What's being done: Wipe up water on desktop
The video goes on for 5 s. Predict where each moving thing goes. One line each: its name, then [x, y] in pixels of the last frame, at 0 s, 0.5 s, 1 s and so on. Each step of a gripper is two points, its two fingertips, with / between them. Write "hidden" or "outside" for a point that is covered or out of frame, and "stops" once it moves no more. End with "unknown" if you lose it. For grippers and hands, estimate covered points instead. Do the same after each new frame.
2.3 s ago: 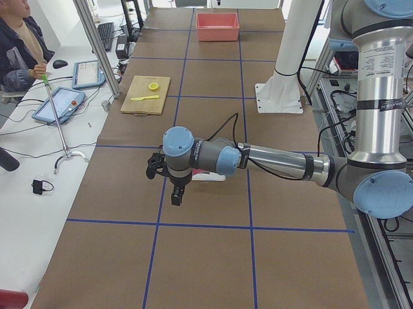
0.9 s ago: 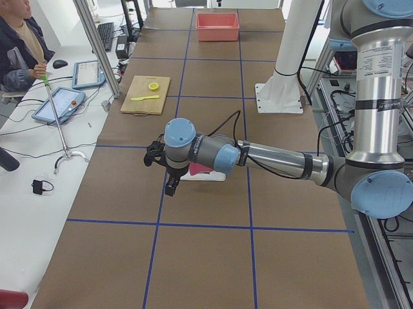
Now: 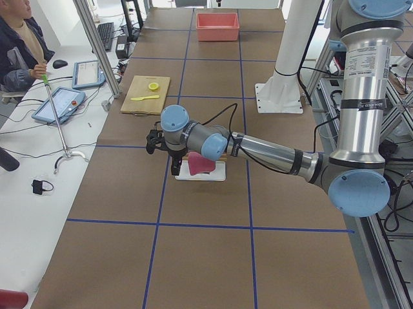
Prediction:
pink cloth: [202, 164] [202, 164] [202, 164] [202, 164] [202, 164] [202, 164] [200, 146] [198, 127] [195, 107] [200, 80] [203, 66]
robot's left gripper: [178, 172]/[181, 152] [188, 164]/[190, 147] [192, 163]/[194, 149] [194, 163]/[196, 150] [194, 163]/[196, 152] [195, 161]/[196, 154] [196, 157]/[196, 157] [199, 147]/[199, 147] [193, 106]/[193, 106] [193, 70]/[193, 70] [204, 51]/[204, 50]
robot's right gripper: [220, 8]/[219, 4] [220, 8]/[219, 4] [221, 8]/[219, 4] [221, 8]/[219, 4] [220, 8]/[219, 4] [220, 8]/[219, 4] [220, 7]/[219, 3] [220, 7]/[218, 3] [217, 5]/[215, 2] [216, 8]/[211, 7] [211, 15]/[205, 15]

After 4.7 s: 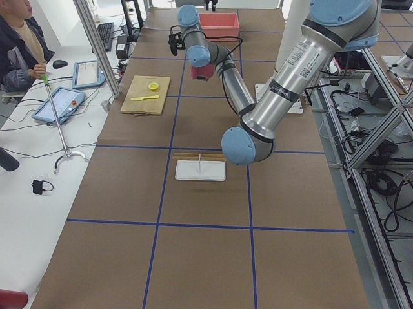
pink cloth: [202, 70] [204, 65] [207, 60] [208, 56] [206, 55] [203, 55] [203, 54] [206, 54] [208, 58] [211, 62] [217, 71]
robot's left gripper: [197, 62]/[197, 61] [206, 47]/[206, 47] [207, 45]/[207, 45] [205, 46]/[205, 46] [200, 45]/[200, 45] [199, 46]/[199, 45] [203, 45]/[203, 45] [206, 43]/[206, 43] [205, 42]/[205, 42] [198, 44]/[194, 35] [190, 48]/[184, 36]
robot's right gripper: [214, 10]/[208, 10] [211, 19]/[204, 19] [209, 34]/[200, 34] [214, 49]/[204, 47] [215, 53]/[205, 51] [213, 52]/[203, 50] [209, 51]/[200, 48] [206, 51]/[200, 49] [204, 52]/[203, 51] [206, 56]/[205, 56] [214, 71]/[214, 71]

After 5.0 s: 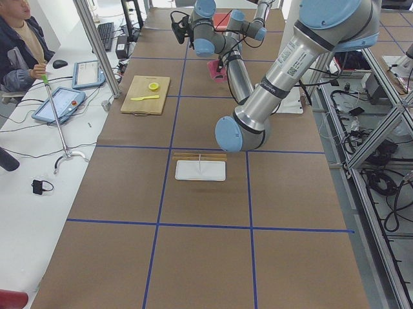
pink cloth: [217, 71] [221, 72] [221, 64] [221, 57] [222, 57] [224, 72] [225, 77] [223, 60] [222, 43] [220, 29] [221, 28]
robot's left gripper: [191, 47]/[185, 35] [176, 69]/[172, 52] [163, 95]/[162, 76] [158, 111]/[159, 93] [155, 120]/[157, 102] [154, 133]/[158, 115] [152, 146]/[159, 128] [150, 149]/[158, 132] [151, 148]/[159, 129] [153, 149]/[161, 130] [154, 150]/[161, 131]
robot's right gripper: [213, 70]/[213, 70] [220, 76]/[220, 75] [222, 74]/[222, 73] [219, 60]/[219, 60] [217, 51]/[217, 50] [217, 68]/[217, 67] [221, 87]/[221, 86] [219, 77]/[219, 77] [221, 54]/[221, 53] [220, 26]/[220, 26] [222, 11]/[222, 11]

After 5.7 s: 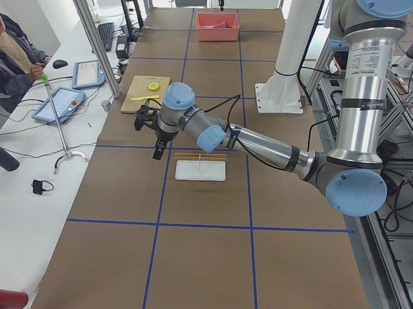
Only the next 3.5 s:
robot's left gripper: [156, 156]/[163, 137] [159, 187]/[169, 168] [174, 218]/[182, 197] [196, 234]/[202, 211] [188, 231]/[196, 209] [186, 228]/[193, 206] [183, 225]/[192, 203] [179, 222]/[189, 201]
robot's right gripper: [223, 13]/[222, 9] [221, 12]/[220, 7] [221, 11]/[219, 6] [220, 10]/[219, 5] [220, 9]/[218, 4] [219, 10]/[217, 5] [213, 10]/[212, 5] [210, 9]/[208, 4]

